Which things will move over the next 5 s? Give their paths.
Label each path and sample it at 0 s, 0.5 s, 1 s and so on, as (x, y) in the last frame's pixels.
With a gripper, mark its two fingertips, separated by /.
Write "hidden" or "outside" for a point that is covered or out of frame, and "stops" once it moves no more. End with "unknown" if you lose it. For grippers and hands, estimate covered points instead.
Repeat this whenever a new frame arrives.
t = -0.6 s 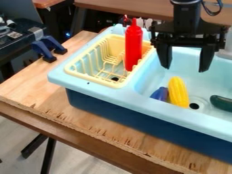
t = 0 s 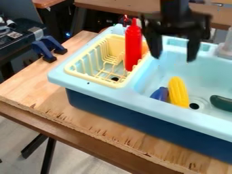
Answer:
red ketchup bottle: (133, 46) (133, 46) (133, 46) (133, 46) (133, 46) (134, 46) (149, 39) (168, 29) (194, 32) (225, 62) (228, 97)
black robot gripper: (157, 58)/(190, 62) (142, 43)/(172, 46) (128, 27)/(154, 30) (117, 15)/(140, 17) (123, 22)/(145, 23) (131, 26)/(145, 27) (148, 17)/(158, 18) (167, 6)/(177, 7) (194, 7)/(202, 7) (225, 31)/(231, 32) (229, 68)/(231, 71)

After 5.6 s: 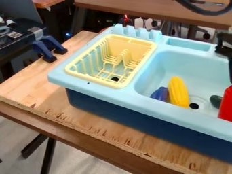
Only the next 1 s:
black robot gripper: (231, 83)/(231, 87) (231, 63)/(231, 67) (231, 50)/(231, 56)

